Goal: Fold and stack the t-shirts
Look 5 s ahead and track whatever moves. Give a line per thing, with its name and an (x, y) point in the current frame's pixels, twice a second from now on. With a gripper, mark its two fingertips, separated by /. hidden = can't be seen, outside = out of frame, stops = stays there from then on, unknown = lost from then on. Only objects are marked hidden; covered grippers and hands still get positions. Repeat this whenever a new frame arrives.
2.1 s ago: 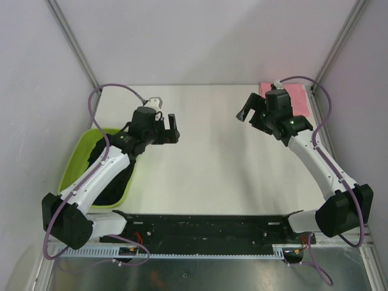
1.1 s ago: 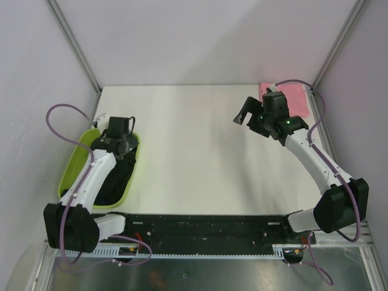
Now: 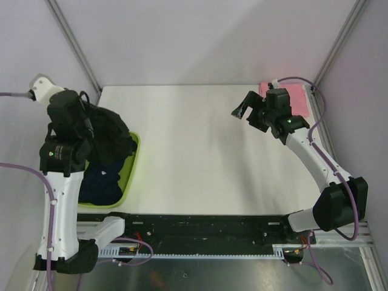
black t-shirt with brushstroke print: (108, 135) (160, 126) (200, 128) (212, 149) (212, 149) (211, 148) (209, 146) (202, 148) (200, 146) (207, 140) (218, 149)
robot's left gripper: (82, 101)/(82, 101) (133, 69)/(133, 69) (202, 103)/(202, 103) (191, 123)/(206, 124) (216, 162)/(228, 167) (221, 164)/(229, 168) (209, 142)/(209, 142) (186, 126)/(186, 126) (182, 124)/(182, 124) (166, 120)/(166, 120) (156, 135)/(156, 135)
robot's right gripper: (233, 113)/(249, 122) (243, 106)/(259, 116) (254, 106)/(271, 118) (245, 140)/(263, 149) (261, 143)/(277, 155) (261, 148)/(276, 160) (247, 148)/(261, 157) (229, 147)/(242, 155) (229, 147)/(229, 147) (265, 108)/(265, 108) (297, 115)/(297, 115)

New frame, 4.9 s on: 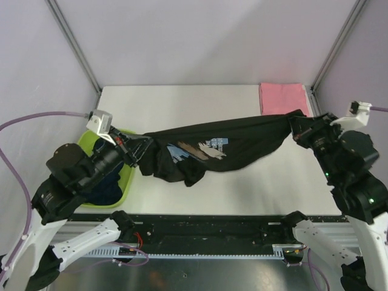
black t-shirt with brushstroke print: (215, 146) (225, 158) (230, 165) (232, 163) (232, 163) (231, 158) (231, 144) (234, 136) stops
robot's left gripper: (154, 134)/(154, 134) (182, 111)/(182, 111) (186, 115)/(200, 114) (175, 136)/(183, 134) (185, 138)/(192, 136) (191, 136)/(192, 136) (177, 99)/(177, 99) (179, 86)/(193, 82) (165, 125)/(172, 121) (172, 152)/(178, 150) (183, 147)/(189, 146)
robot's right gripper: (290, 115)/(290, 115) (280, 111)/(280, 111) (277, 128)/(277, 128) (281, 125)/(281, 125) (280, 125)/(280, 125) (280, 125)/(280, 125) (281, 119)/(281, 119) (273, 95)/(284, 103) (276, 104)/(288, 113) (266, 143)/(278, 152) (267, 149)/(279, 157)

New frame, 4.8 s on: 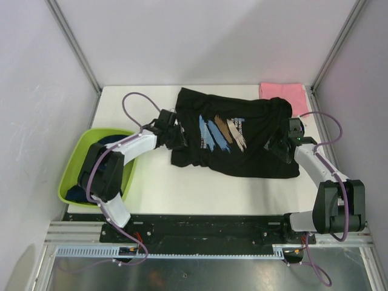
robot's left gripper: (181, 146)/(186, 145) (180, 147)/(186, 147) (178, 146)/(179, 145) (168, 128)/(168, 128) (167, 120)/(177, 118) (172, 151)/(175, 150) (187, 162)/(192, 160) (189, 159)/(194, 158) (186, 152)/(186, 152) (161, 148)/(161, 148) (160, 166)/(166, 165)
robot's right gripper: (268, 149)/(280, 157) (267, 150)/(279, 158) (267, 153)/(278, 161) (268, 155)/(279, 163) (276, 155)/(287, 164) (291, 165)/(300, 176) (290, 171)/(299, 182) (290, 171)/(298, 182) (291, 172)/(296, 178) (294, 174)/(294, 174) (290, 172)/(295, 178)

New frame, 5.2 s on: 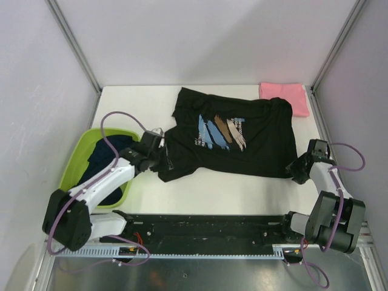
black t-shirt with brushstroke print: (230, 135) (230, 135) (230, 135) (230, 135) (226, 135) (219, 137) (219, 137) (218, 138) (218, 138) (218, 138) (219, 126)
robot's left gripper: (167, 168)/(172, 167) (174, 163)/(181, 161) (166, 149)/(172, 147) (171, 148)/(175, 146) (160, 148)/(160, 148) (147, 149)/(147, 149) (148, 149)/(148, 149) (148, 149)/(148, 149) (148, 151)/(148, 151) (148, 151)/(148, 151) (145, 126)/(145, 126)
robot's right gripper: (287, 172)/(293, 178) (287, 174)/(292, 180) (287, 174)/(292, 180) (288, 174)/(293, 180) (288, 175)/(294, 181) (281, 174)/(287, 181) (281, 172)/(287, 179) (278, 174)/(284, 181) (278, 174)/(285, 182) (280, 176)/(280, 176) (302, 143)/(302, 143)

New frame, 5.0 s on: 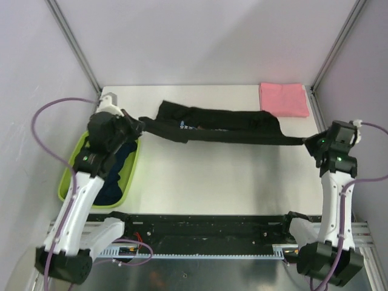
black t-shirt with brushstroke print: (219, 124) (210, 147) (210, 130) (211, 102) (215, 94) (215, 126) (215, 138) stops
robot's left gripper: (143, 123)/(143, 123) (112, 94)/(112, 94) (128, 41)/(128, 41) (124, 10)/(124, 10) (140, 103)/(140, 103) (151, 163)/(151, 163) (144, 172)/(151, 168) (156, 186)/(162, 184) (156, 196)/(161, 194) (165, 195)/(165, 195) (161, 188)/(161, 188)
robot's right gripper: (305, 140)/(305, 140) (336, 110)/(336, 110) (331, 82)/(331, 82) (325, 39)/(325, 39) (304, 118)/(304, 118) (292, 165)/(292, 165) (296, 168)/(296, 168) (294, 167)/(294, 167) (294, 167)/(294, 167) (293, 165)/(293, 165) (297, 167)/(297, 167)

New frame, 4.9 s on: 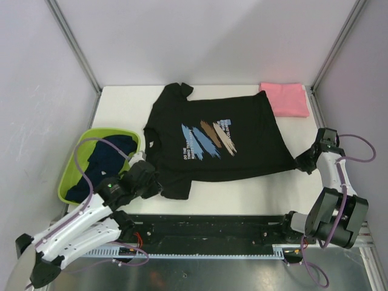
black t-shirt with brushstroke print: (216, 140) (218, 144) (217, 141) (215, 135) (215, 133) stops
robot's left gripper: (162, 188)/(162, 188) (152, 197)/(152, 197) (155, 170)/(155, 170) (154, 146)/(154, 146) (152, 142)/(152, 142) (151, 142)/(151, 142) (149, 142)/(149, 142) (148, 144)/(148, 144) (143, 146)/(155, 140) (149, 168)/(155, 165) (149, 170)/(155, 166)
robot's right gripper: (297, 166)/(297, 166) (300, 174)/(300, 174) (294, 168)/(294, 168) (288, 153)/(288, 153) (287, 145)/(287, 145) (286, 143)/(286, 143) (284, 141)/(284, 141) (281, 139)/(281, 139) (278, 132)/(289, 140) (284, 153)/(292, 161) (282, 153)/(287, 159)

